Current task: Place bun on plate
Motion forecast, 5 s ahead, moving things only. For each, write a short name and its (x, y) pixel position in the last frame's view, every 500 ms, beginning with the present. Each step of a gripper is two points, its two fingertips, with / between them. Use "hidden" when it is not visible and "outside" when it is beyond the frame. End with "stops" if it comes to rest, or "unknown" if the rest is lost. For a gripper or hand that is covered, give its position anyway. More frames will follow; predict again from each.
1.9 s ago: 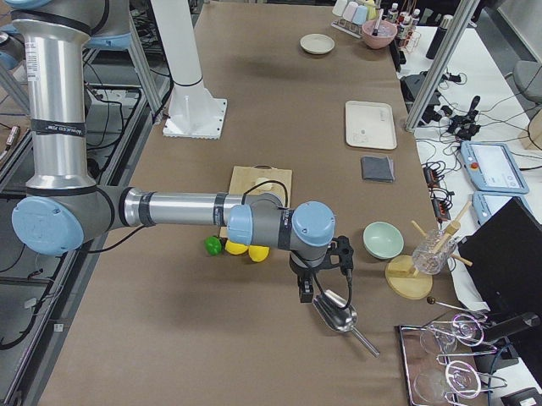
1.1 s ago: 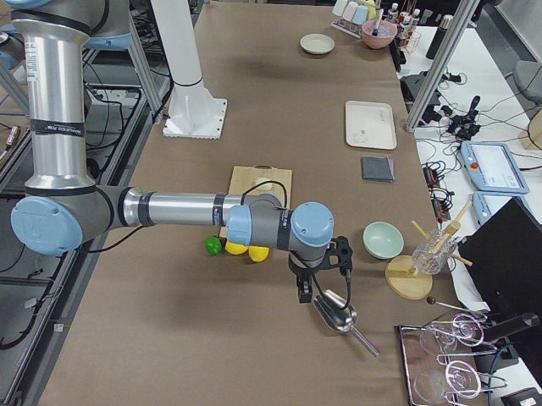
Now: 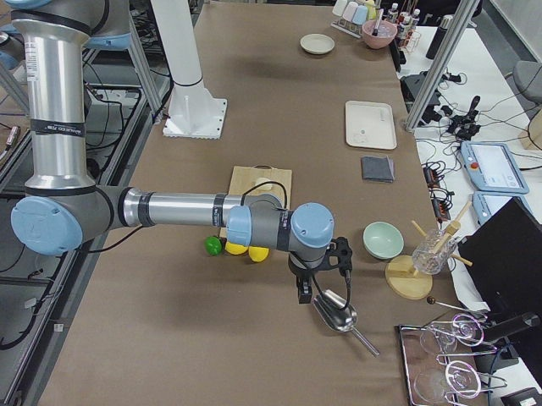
round cream plate: (317, 44) (317, 44) (317, 44) (317, 44) (317, 44) (317, 44) (317, 44) (317, 44) (315, 45) (319, 45) (329, 46)
robot's left gripper: outside outside outside (319, 7)/(317, 13) (319, 25)/(318, 32) (316, 28)/(315, 35) (314, 29)/(313, 36) (313, 33)/(313, 36) (313, 35)/(313, 36) (316, 36)/(316, 36) (325, 34)/(325, 35)
robot's right gripper: (299, 264)/(302, 295) (300, 263)/(303, 295) (301, 262)/(304, 294) (303, 261)/(305, 293) (305, 259)/(307, 291) (308, 257)/(310, 288) (309, 254)/(312, 285) (309, 252)/(312, 283) stops

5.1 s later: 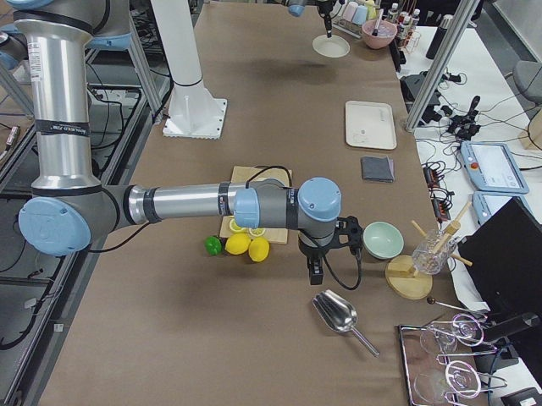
round cream plate: (331, 47) (320, 70) (309, 93) (301, 106) (295, 111) (290, 116) stops
robot's left gripper: (327, 36)/(327, 37) (323, 64)/(323, 64) (308, 81)/(308, 82) (289, 100)/(289, 101) (286, 104)/(286, 104) (286, 96)/(289, 101) (297, 83)/(300, 89) (308, 73)/(307, 80) (313, 68)/(312, 76) stops
robot's right gripper: (310, 248)/(314, 279) (312, 234)/(315, 263) (313, 218)/(315, 246) (313, 215)/(315, 241) (315, 207)/(317, 233) (313, 190)/(314, 214) (302, 167)/(301, 188) (293, 165)/(290, 184) (277, 173)/(274, 191) (268, 176)/(265, 195) (267, 175)/(263, 193)

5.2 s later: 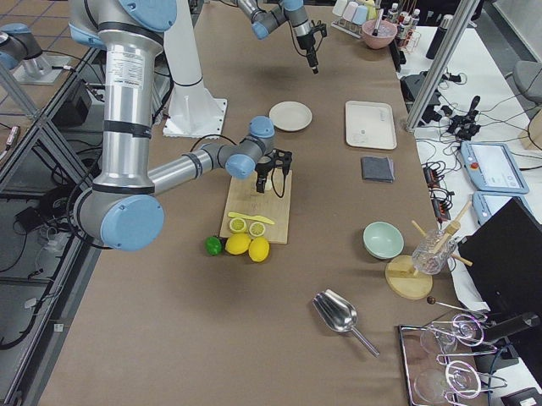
small pale bun: (263, 184) (264, 180) (269, 168) (282, 138) (291, 118) (290, 113) (285, 116) (284, 113) (284, 110) hidden hidden
robot's left gripper: (315, 66)/(315, 73) (315, 66)/(315, 73) (315, 66)/(315, 73) (317, 61)/(317, 69) (323, 45)/(321, 53) (326, 26)/(324, 34) (326, 23)/(325, 31) (327, 21)/(326, 29) (326, 20)/(325, 28) (328, 8)/(326, 15) outside
robot's right gripper: (266, 175)/(262, 193) (263, 182)/(262, 187) (270, 171)/(270, 173) (286, 134)/(286, 135) (292, 115)/(292, 116) (292, 112)/(292, 113) (286, 114)/(286, 116) (285, 111)/(285, 117) (290, 103)/(290, 116) (304, 113)/(303, 129) (314, 151)/(315, 171)

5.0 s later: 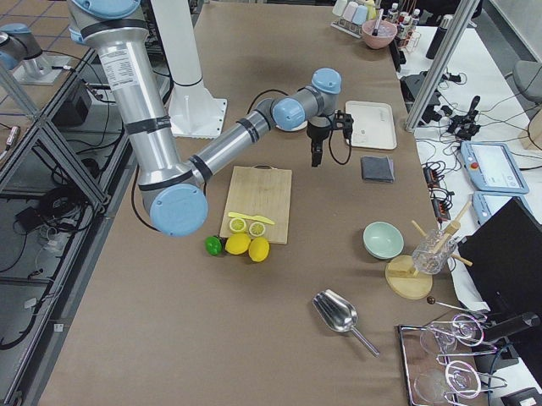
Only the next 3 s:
robot's right gripper: (313, 148)/(314, 167) (319, 204)/(322, 229) (306, 256)/(308, 286) (298, 266)/(297, 298) stops

